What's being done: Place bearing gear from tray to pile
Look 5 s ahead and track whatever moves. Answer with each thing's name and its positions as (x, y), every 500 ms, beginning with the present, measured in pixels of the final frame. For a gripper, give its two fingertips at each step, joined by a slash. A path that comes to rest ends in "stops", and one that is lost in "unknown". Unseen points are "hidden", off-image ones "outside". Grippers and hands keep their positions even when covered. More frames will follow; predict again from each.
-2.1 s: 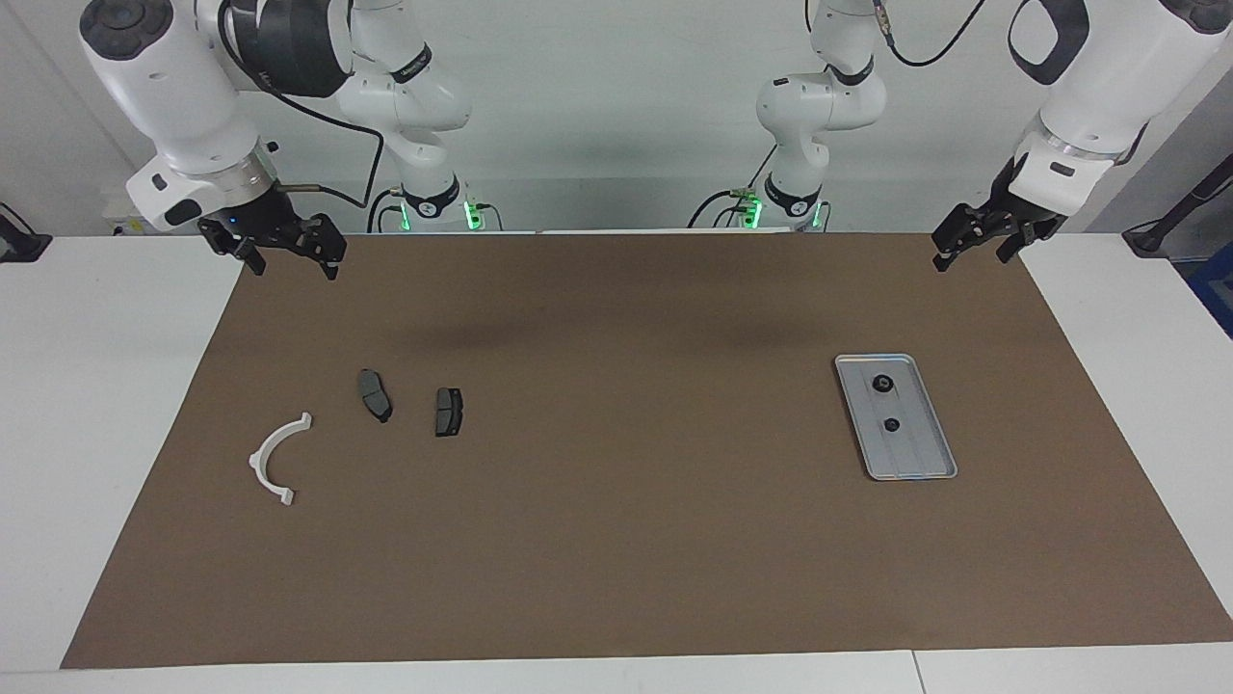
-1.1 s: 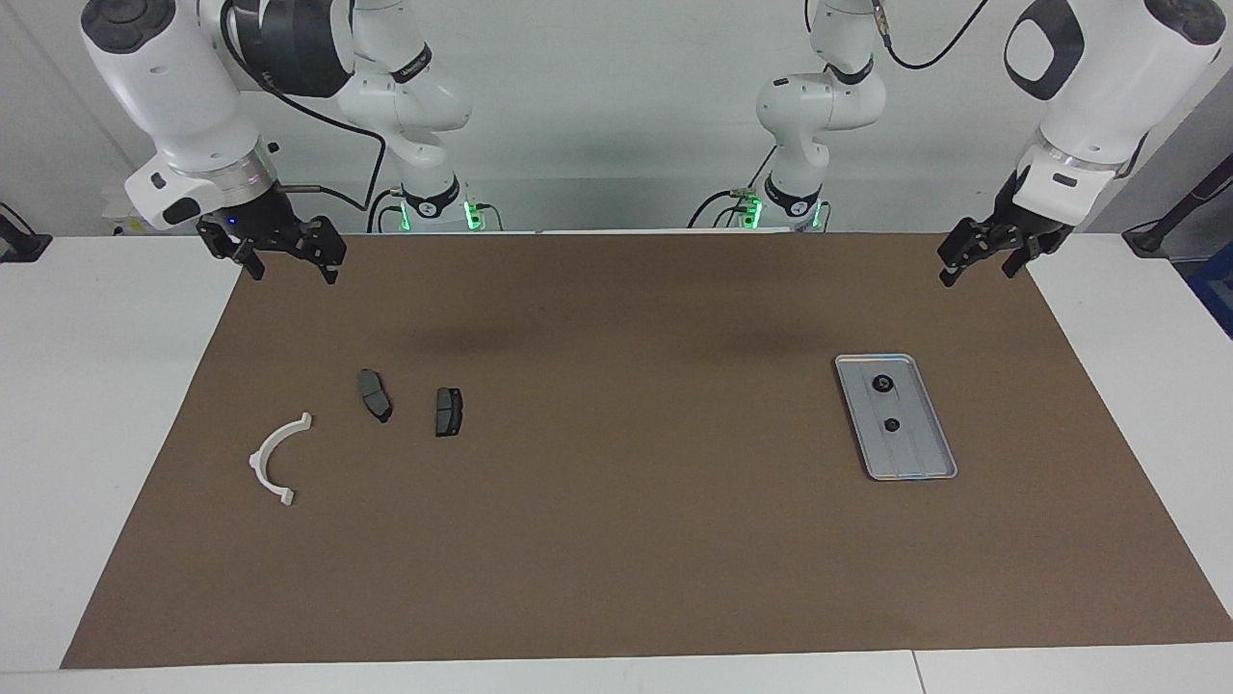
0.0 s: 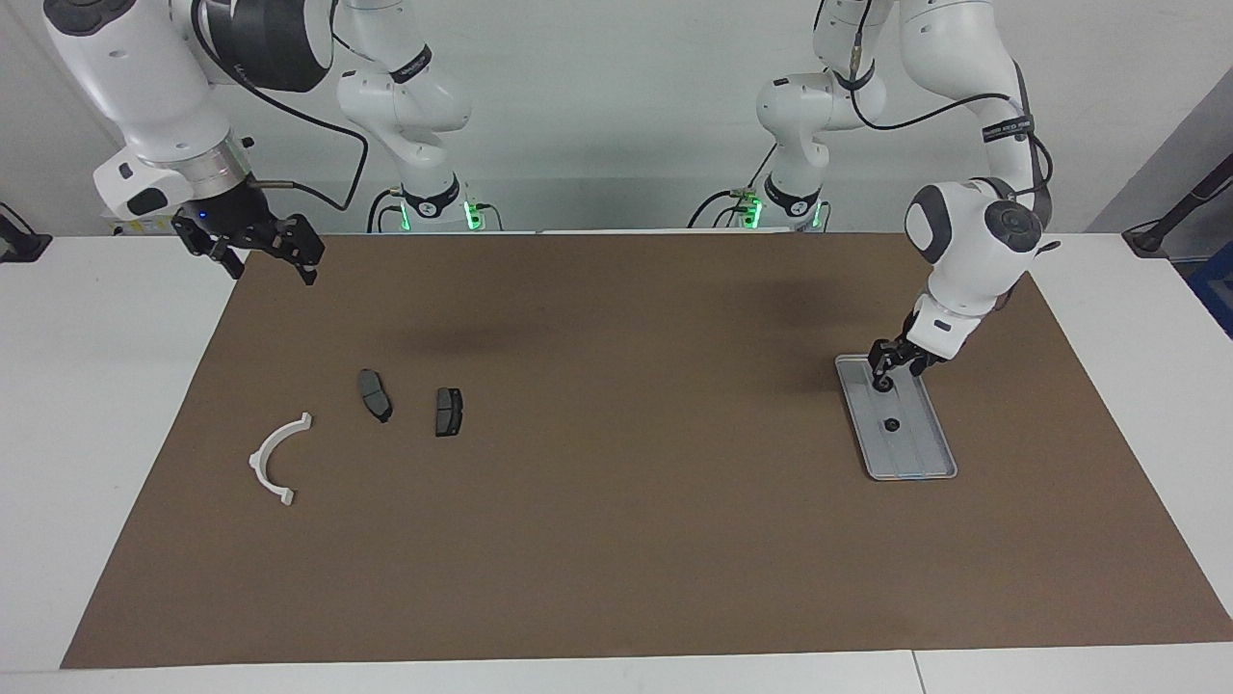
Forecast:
larger black bearing gear: (882, 384) (882, 384) (882, 384) (874, 390) (845, 401) (704, 421) (660, 424) stops
robot's left gripper: (880, 379)/(914, 374) (871, 389)/(901, 385) (870, 393)/(899, 389) (872, 392)/(892, 389) (853, 408)/(870, 403) (694, 426)/(710, 418) (660, 429)/(675, 420) (653, 430)/(668, 421) (698, 440)/(740, 414) (847, 416)/(897, 403) (885, 426)/(927, 420)
robot's right gripper: (242, 273)/(310, 279) (240, 272)/(308, 278) (229, 261)/(298, 267) (221, 260)/(289, 267) (218, 261)/(286, 266) (217, 262)/(286, 266) (217, 262)/(286, 266) (219, 263)/(288, 267) (217, 263)/(285, 268) (300, 337)/(369, 337) (480, 364)/(543, 371)

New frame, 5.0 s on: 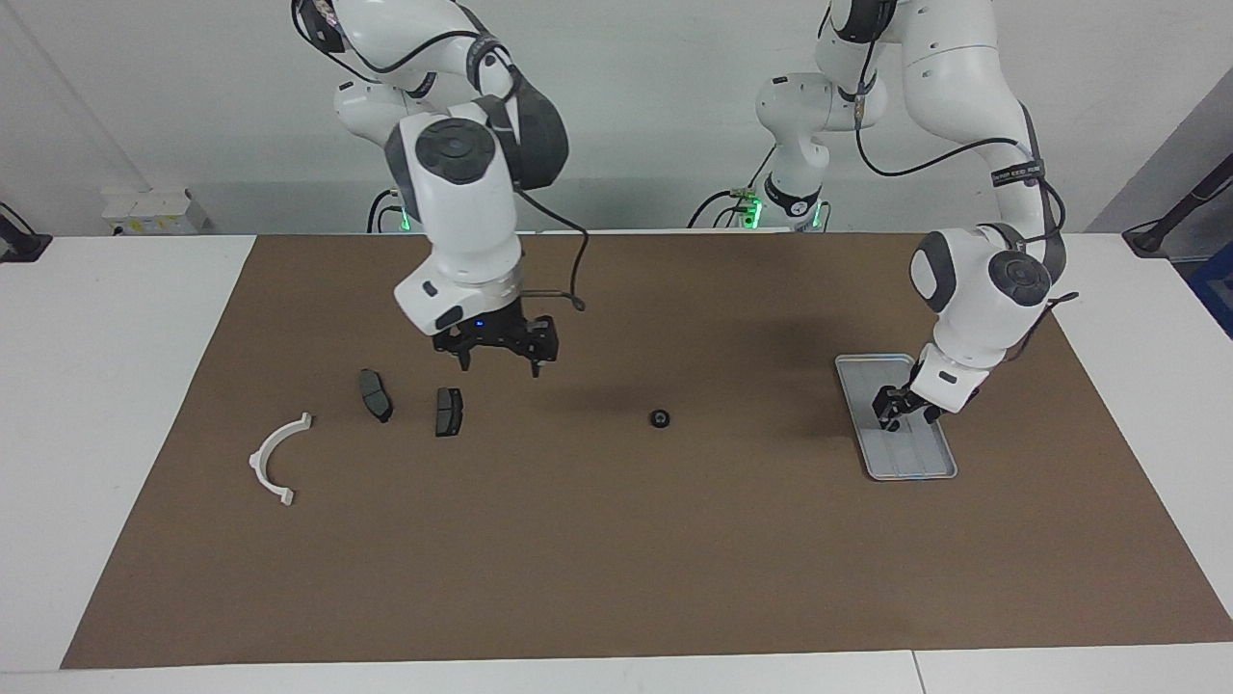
larger black bearing gear: (659, 418) (659, 418) (659, 418) (659, 418) (659, 418) (659, 418) (661, 418) (654, 414) (600, 416) (306, 439) (332, 459)
smaller black bearing gear: (892, 424) (892, 424) (892, 424) (892, 424) (902, 414) (933, 381) (937, 372) (937, 370) (913, 372) (723, 381) (637, 424)
robot's left gripper: (886, 426)/(928, 420) (885, 428)/(916, 424) (881, 433)/(908, 429) (886, 432)/(898, 431) (918, 409)/(931, 407) (935, 382)/(947, 379) (939, 373)/(952, 370) (938, 373)/(951, 370) (884, 378)/(896, 374) (720, 383)/(732, 378) (638, 427)/(649, 421)
robot's right gripper: (469, 365)/(533, 371) (609, 379)/(667, 383) (631, 397)/(687, 399) (633, 410)/(688, 412) (640, 419)/(693, 420) (637, 418)/(688, 419) (649, 416)/(674, 417) (640, 412)/(659, 413) (499, 416)/(523, 418) (291, 433)/(316, 432) (323, 455)/(346, 452)

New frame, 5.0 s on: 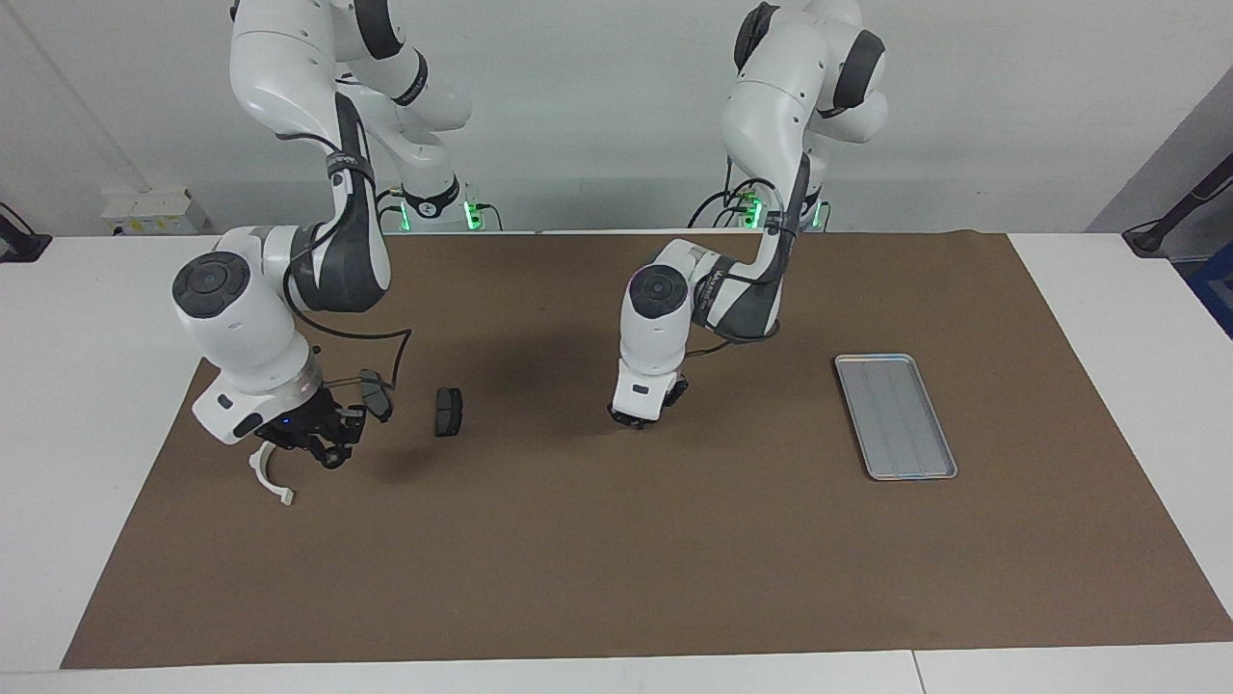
larger black bearing gear: (331, 459) (340, 466) (348, 471) (360, 472) stops
robot's left gripper: (640, 426)/(651, 421) (632, 429)/(643, 424) (631, 431)/(643, 425) (681, 447)/(721, 419) (922, 368)/(967, 340) (961, 270)/(1013, 249) (980, 257)/(1031, 240) (964, 256)/(1017, 241) stops
robot's right gripper: (322, 454)/(345, 452) (332, 465)/(354, 463) (339, 473)/(361, 471) (349, 470)/(370, 468) (321, 456)/(374, 451) (412, 420)/(478, 417) (583, 387)/(642, 389) (608, 416)/(663, 417) stops

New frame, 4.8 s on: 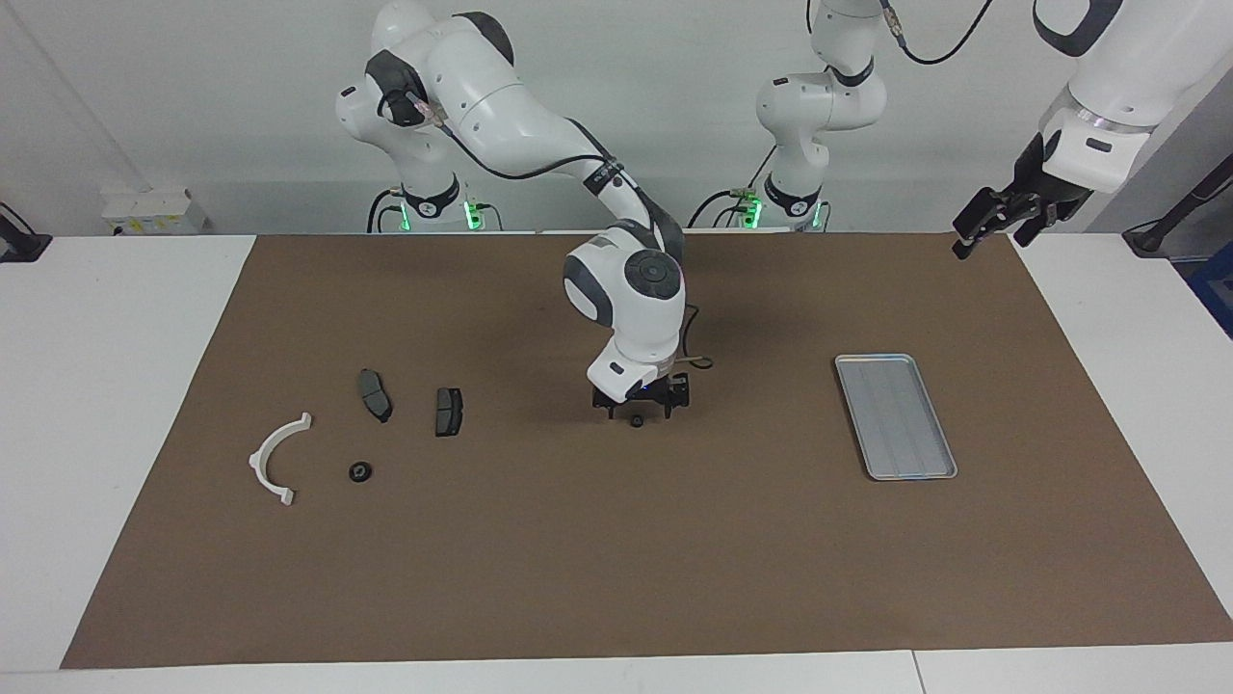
smaller black bearing gear: (636, 420) (636, 420) (636, 420) (563, 431) (442, 443) (393, 450) (398, 454) (404, 461) stops
robot's left gripper: (964, 253)/(1020, 241) (950, 267)/(1005, 255) stops
robot's right gripper: (613, 415)/(664, 415) (614, 417)/(658, 417) (630, 420)/(643, 420) (603, 424)/(617, 425) (409, 440)/(425, 439) (385, 449)/(400, 446) (391, 450)/(406, 448) (402, 465)/(416, 462) (400, 466)/(417, 463) (359, 451)/(419, 443) (226, 412)/(305, 407)

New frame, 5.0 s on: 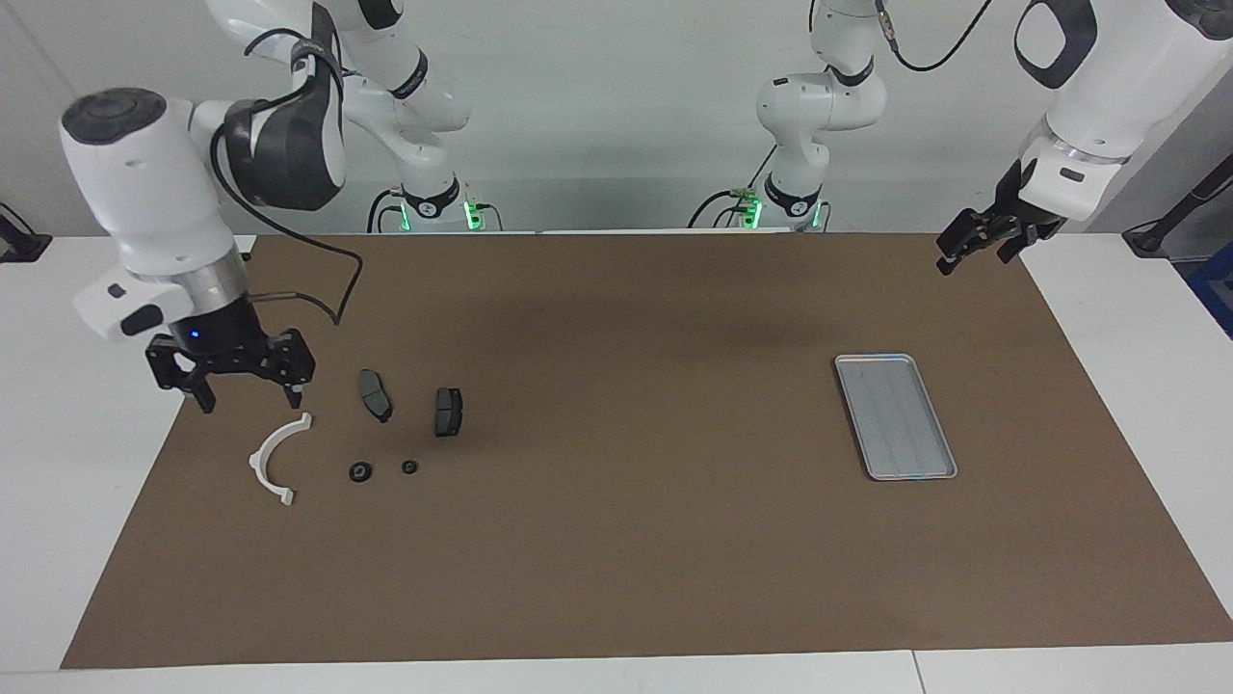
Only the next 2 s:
robot's right gripper: (212, 405)/(292, 402) (175, 291)/(253, 299) (230, 272)/(300, 275) (240, 287)/(309, 291) (232, 282)/(300, 287)

